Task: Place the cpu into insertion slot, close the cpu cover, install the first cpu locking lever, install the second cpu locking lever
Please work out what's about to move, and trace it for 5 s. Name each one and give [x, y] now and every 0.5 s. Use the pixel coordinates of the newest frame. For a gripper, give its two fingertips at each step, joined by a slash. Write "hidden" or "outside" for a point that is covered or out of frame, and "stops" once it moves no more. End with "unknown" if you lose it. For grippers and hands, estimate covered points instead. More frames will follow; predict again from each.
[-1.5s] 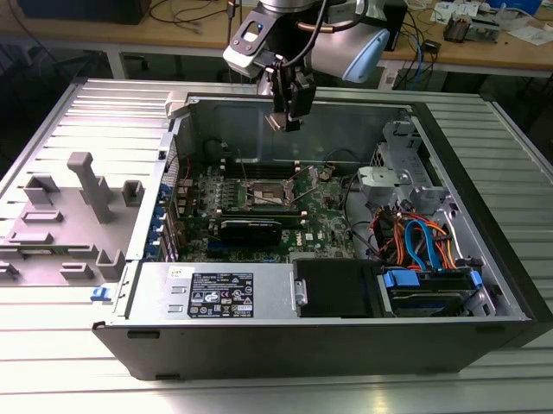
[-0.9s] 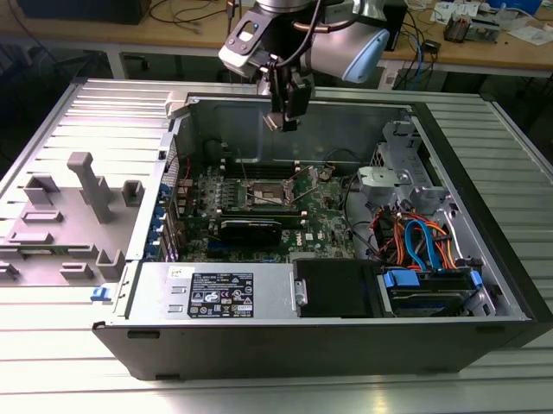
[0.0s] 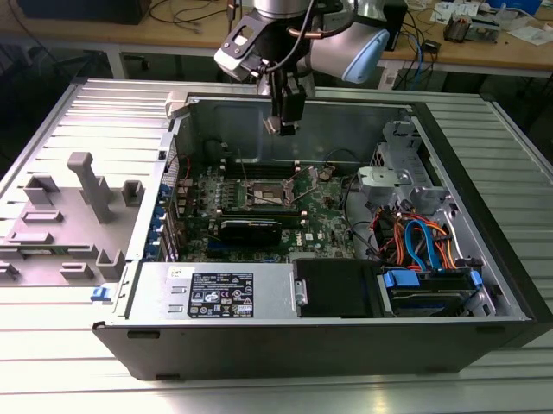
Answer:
silver CPU chip: [281, 125] [280, 129] [280, 131] [279, 133] [278, 135] [278, 137] [277, 139] [276, 142] [275, 144] [274, 146] [272, 150]
gripper: [285, 133]/[278, 117] [284, 137]/[277, 120] [283, 139]/[277, 122] [281, 141]/[277, 125] [280, 144]/[276, 127] [279, 145]/[276, 129] [278, 148]/[275, 132] [276, 149]/[274, 132] [275, 152]/[273, 135] [274, 155]/[273, 138] [273, 158]/[271, 141]

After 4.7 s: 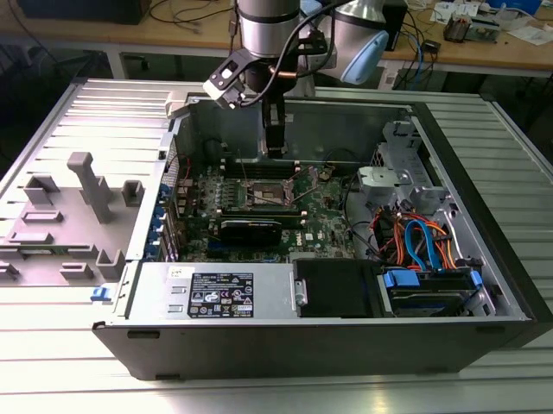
silver CPU chip: [273, 148] [272, 151] [271, 154] [270, 155] [270, 156] [270, 157] [270, 158] [270, 159] [270, 160] [270, 164] [270, 167]
gripper: [274, 156]/[272, 139] [273, 160]/[271, 143] [272, 163]/[270, 146] [271, 165]/[270, 148] [271, 166]/[270, 149] [271, 166]/[270, 148] [271, 163]/[270, 146] [271, 166]/[270, 149] [271, 170]/[270, 153] [272, 173]/[269, 156] [271, 175]/[269, 158]

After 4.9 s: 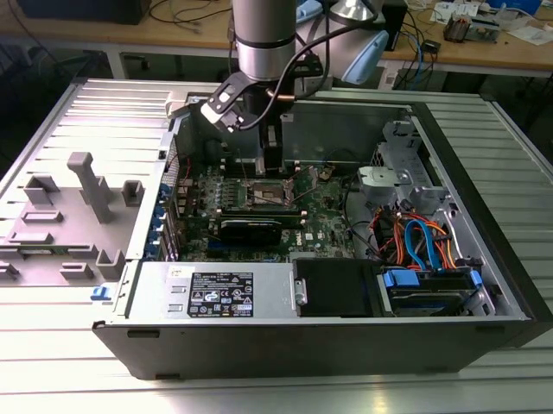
silver CPU chip: [270, 166] [270, 169] [270, 171] [270, 173] [269, 174] [269, 176] [269, 178] [269, 180] [269, 181] stops
gripper: [271, 175]/[269, 158] [271, 177]/[269, 160] [271, 180]/[269, 162] [271, 182]/[269, 165] [271, 184]/[269, 167] [270, 185]/[269, 168] [270, 187]/[268, 170] [269, 189]/[268, 171] [269, 189]/[268, 172] stops

